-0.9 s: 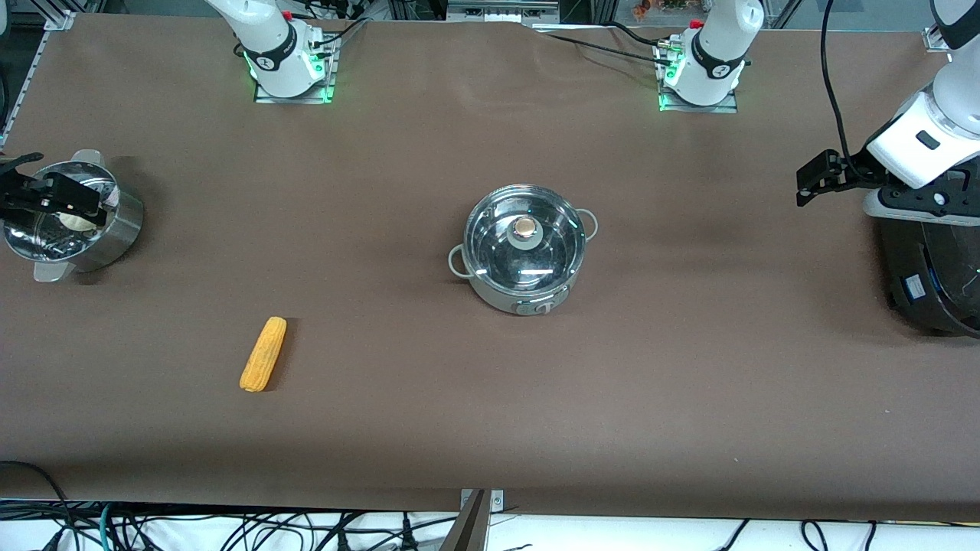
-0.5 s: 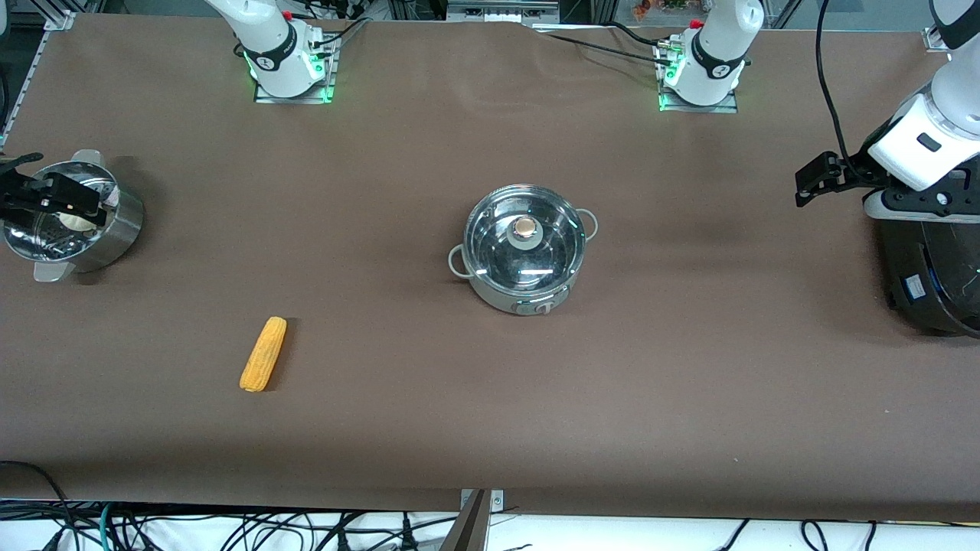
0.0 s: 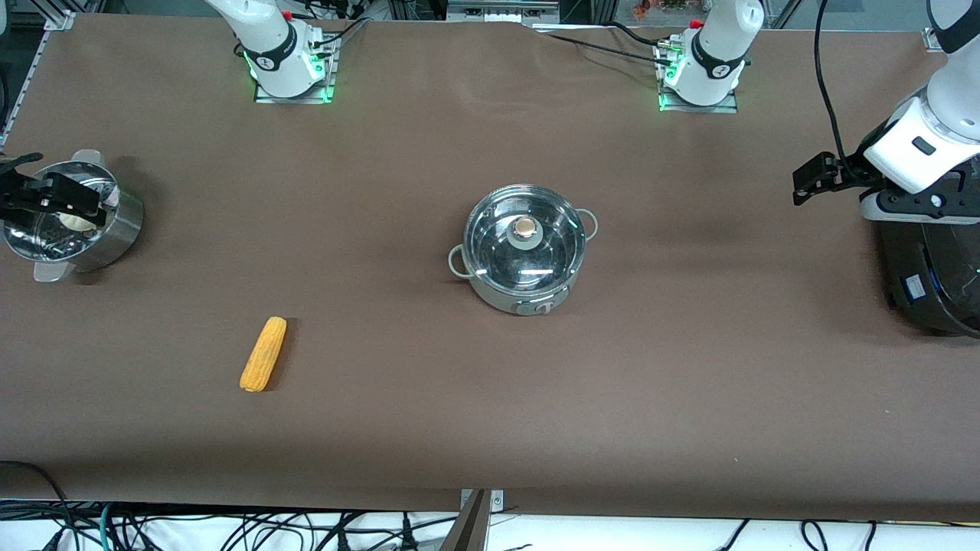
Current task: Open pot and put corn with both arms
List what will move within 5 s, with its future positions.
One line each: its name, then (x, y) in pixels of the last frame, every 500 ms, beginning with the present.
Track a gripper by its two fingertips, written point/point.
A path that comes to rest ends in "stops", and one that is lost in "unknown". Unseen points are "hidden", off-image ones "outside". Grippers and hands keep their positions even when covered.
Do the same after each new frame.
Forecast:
yellow corn cob: (263, 354) (263, 354) (263, 354) (263, 354) (263, 354) (263, 354) (264, 354) (268, 353) (273, 347) (305, 321) (396, 298)
glass pot lid with knob: (524, 239) (524, 239) (524, 239) (524, 239) (524, 239) (524, 239) (524, 239) (524, 239) (527, 243) (550, 255) (613, 266)
robot's left gripper: (798, 199)/(859, 202) (795, 197)/(857, 200) (789, 196)/(850, 199) (690, 183)/(750, 194) (517, 208)/(568, 215) (501, 227)/(546, 238) (511, 228)/(552, 247) (512, 222)/(548, 240) (517, 225)/(538, 236) (545, 232)/(570, 242) (706, 236)/(736, 239)
robot's right gripper: (34, 222)/(101, 220) (34, 222)/(101, 220) (34, 222)/(100, 220) (44, 226)/(109, 224) (168, 309)/(214, 306) (221, 350)/(263, 349) (232, 367)/(273, 365) (251, 369)/(285, 370) (266, 369)/(284, 370) (289, 333)/(307, 334) (446, 279)/(463, 282)

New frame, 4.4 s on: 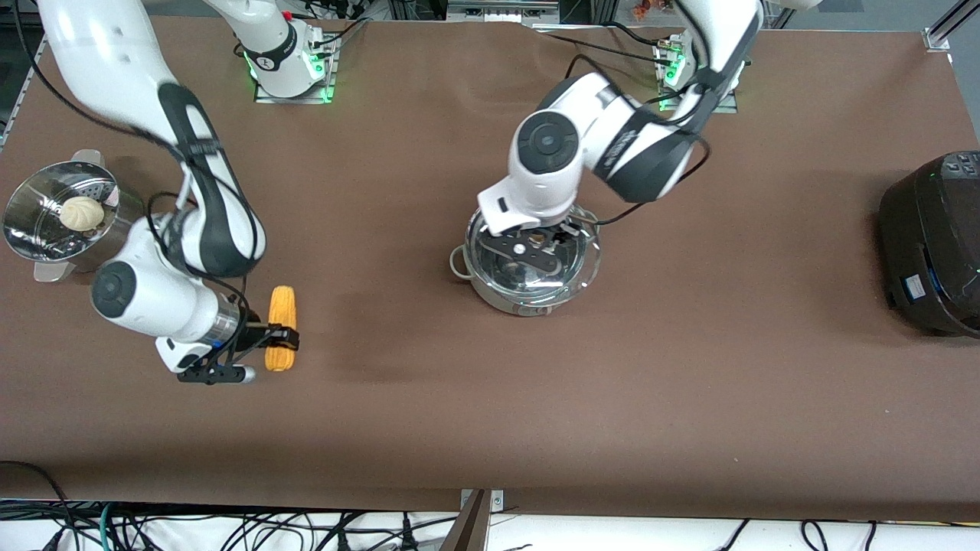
yellow corn cob: (282, 328) (373, 304) (463, 280) (538, 258) (538, 250) (534, 250) (543, 253) stops
glass pot lid with knob: (534, 253) (598, 263) (661, 274) (711, 285) stops
robot's left gripper: (526, 230)/(549, 240) (671, 225)/(702, 229) (731, 273)/(757, 276) (713, 274)/(742, 278) (734, 263)/(784, 268) (812, 205)/(880, 205) (847, 197)/(913, 192) stops
robot's right gripper: (276, 346)/(295, 346) (403, 288)/(420, 291) (515, 281)/(531, 283) (530, 279)/(545, 282) (526, 267)/(542, 270) (511, 265)/(542, 271) (450, 253)/(496, 264) (240, 279)/(292, 289) (109, 269)/(160, 285) (71, 202)/(126, 217) (91, 212)/(146, 225)

